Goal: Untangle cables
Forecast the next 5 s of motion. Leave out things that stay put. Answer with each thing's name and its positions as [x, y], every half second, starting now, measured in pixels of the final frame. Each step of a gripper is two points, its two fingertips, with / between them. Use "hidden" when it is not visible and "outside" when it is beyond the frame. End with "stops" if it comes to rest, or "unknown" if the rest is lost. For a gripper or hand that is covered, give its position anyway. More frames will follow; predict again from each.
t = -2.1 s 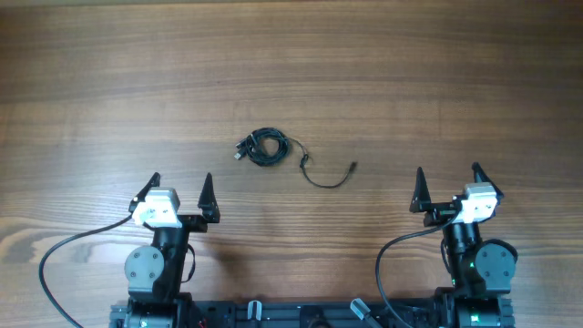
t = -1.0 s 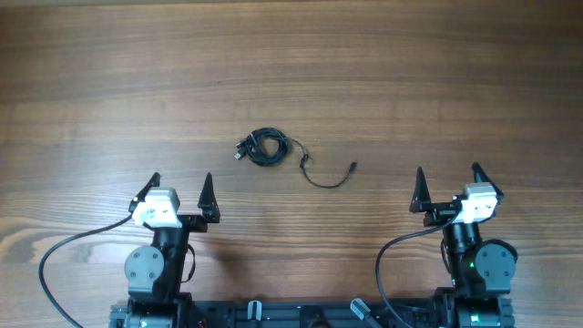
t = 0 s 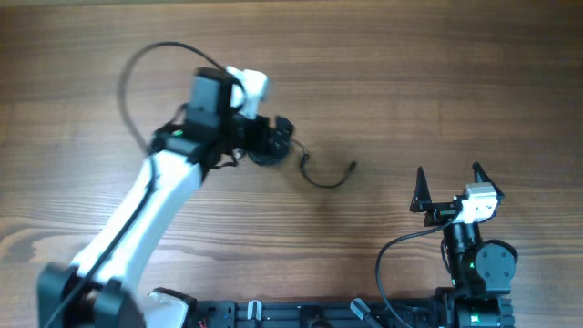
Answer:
tangled black cables: [276, 152] [283, 152] [289, 152] [292, 148] [289, 137] [294, 145] [304, 164] [313, 157] [321, 151] [322, 145] [322, 140]
robot's left gripper: [254, 118]/[293, 130] [252, 150]/[262, 148] [273, 148]/[280, 138] [258, 128]/[284, 131] [264, 123]/[265, 123] [261, 126]/[262, 126] [289, 140]/[290, 141] [293, 138]/[306, 144] [288, 161]/[313, 149] [293, 145]/[303, 140] [270, 144]/[290, 137]
robot's right gripper: [421, 169]/[473, 164] [421, 169]/[473, 164] [421, 169]/[473, 164] [421, 169]/[473, 164] [421, 169]/[473, 164] [398, 181]/[413, 173] [354, 143]/[362, 132] [314, 154]/[314, 154] [321, 135]/[321, 136] [320, 131]/[321, 132] [323, 128]/[324, 128]

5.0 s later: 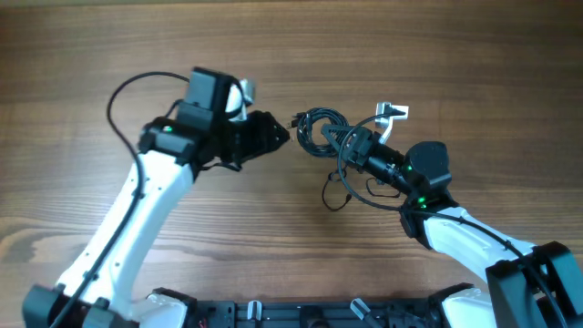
tangled black cables: [322, 140] [315, 137] [309, 134] [301, 130] [289, 127] [293, 127] [289, 126] [285, 127] [316, 141] [337, 145] [341, 139]
robot's left gripper: [270, 144]/[290, 137] [299, 153]/[308, 151] [309, 145]/[317, 143] [275, 117]/[275, 117] [278, 106]/[278, 106] [294, 112]/[294, 112] [301, 105]/[302, 105] [278, 108]/[279, 108] [318, 134]/[318, 134] [300, 142]/[330, 131] [340, 124]/[346, 122]
robot's right gripper: [323, 128]/[324, 128] [323, 128]/[324, 129] [326, 125]/[326, 126] [321, 132]/[325, 136] [291, 157]/[300, 159] [301, 145]/[304, 149] [307, 145]/[307, 145] [339, 139]/[350, 133] [323, 134]/[331, 130] [347, 120]/[347, 120] [346, 126]/[347, 126]

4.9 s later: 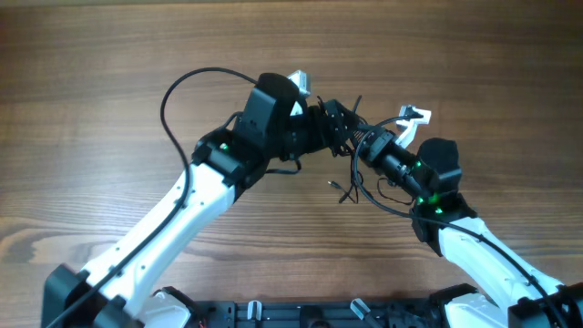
tangled black cables: [343, 140] [330, 132] [337, 133] [343, 129] [347, 134] [353, 138] [364, 157] [371, 170] [358, 168] [326, 163] [303, 118]
robot's left gripper: [324, 132]/[357, 119] [318, 111]/[318, 110] [334, 119]/[334, 119] [357, 135]/[358, 135] [333, 119]/[333, 119] [356, 129]/[356, 129] [315, 134]/[351, 130] [328, 164]/[368, 167] [332, 159]/[361, 157] [310, 155]/[311, 155] [284, 112]/[284, 112]
robot's right gripper: [346, 125]/[347, 125] [345, 130]/[355, 128] [354, 145]/[356, 145] [357, 134]/[358, 136] [359, 136]/[368, 134] [355, 138]/[356, 137] [373, 149]/[375, 151] [398, 130]/[434, 149] [431, 145]/[463, 173] [417, 147]/[447, 171] [332, 148]/[356, 147]

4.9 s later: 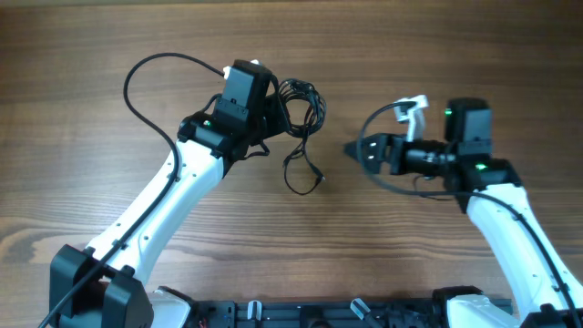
tangled black cables: [302, 118] [312, 114] [329, 113] [340, 122] [324, 121] [337, 139] [340, 137] [337, 124] [319, 120] [322, 119] [329, 119]
robot's left gripper: [283, 113]/[283, 113] [303, 111]/[303, 111] [313, 113]/[313, 113] [347, 123]/[347, 123] [326, 117]/[326, 117] [328, 132]/[328, 132] [312, 130]/[333, 139] [318, 130]/[358, 130] [317, 113]/[317, 113] [317, 112]/[317, 112] [304, 103]/[304, 103]
robot's right gripper: [346, 148]/[367, 147] [310, 158]/[311, 158] [324, 125]/[325, 125] [340, 116]/[341, 116] [345, 111]/[364, 120] [344, 142]/[354, 126] [348, 124]/[349, 124] [358, 121]/[359, 121] [346, 124]/[363, 129] [297, 149]/[330, 145] [327, 153]/[327, 153]

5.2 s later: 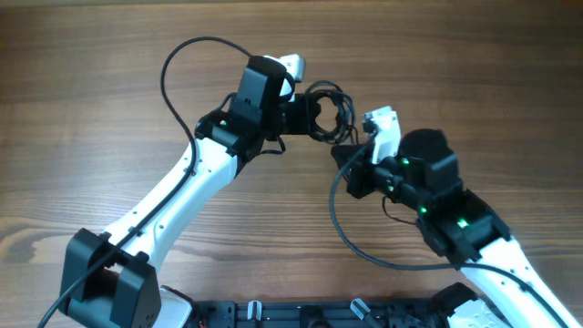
tangled black cables: [332, 118] [340, 125] [332, 120] [311, 127] [340, 130] [369, 133] [398, 136] [364, 149] [331, 162] [308, 168] [301, 161]
robot's left gripper: [319, 108]/[319, 108] [341, 121]/[342, 121] [344, 126]/[344, 126] [313, 119]/[313, 119] [324, 132]/[324, 132] [299, 118]/[300, 118] [248, 124]/[269, 118] [242, 127]/[278, 116] [259, 135]/[298, 127] [284, 156]/[298, 153] [288, 166]/[288, 166]
robot's right gripper: [334, 149]/[334, 149] [340, 133]/[340, 133] [332, 123]/[332, 123] [388, 120]/[412, 118] [339, 147]/[347, 127] [395, 121]/[395, 121] [411, 112]/[411, 112] [369, 131]/[402, 144] [339, 132]/[363, 135] [328, 143]/[329, 143] [347, 121]/[347, 121]

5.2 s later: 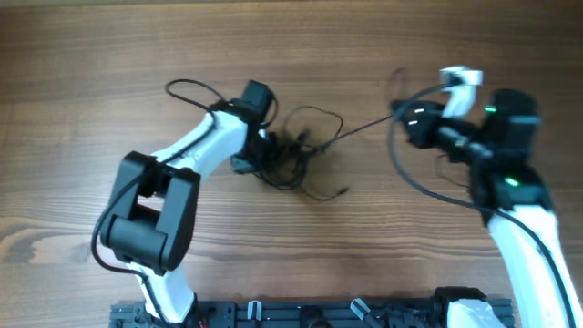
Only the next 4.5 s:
tangled black cables: [298, 159] [285, 145] [299, 169] [314, 173] [314, 173] [314, 172] [314, 171] [303, 167] [280, 156] [274, 150]
robot's left gripper: [265, 166]/[265, 166] [195, 141]/[195, 141] [180, 116]/[180, 116] [236, 131]/[253, 124] [235, 132]/[252, 124] [250, 177]/[278, 162] [243, 172]/[266, 170] [261, 197]/[261, 197] [210, 187]/[211, 187] [204, 173]/[204, 173]
robot's right gripper: [400, 101]/[400, 101] [493, 139]/[493, 139] [467, 150]/[475, 158] [331, 154]/[365, 157] [276, 134]/[296, 143] [282, 136]/[283, 137] [282, 136]/[283, 137] [285, 125]/[285, 125] [473, 73]/[473, 73] [486, 117]/[499, 136]

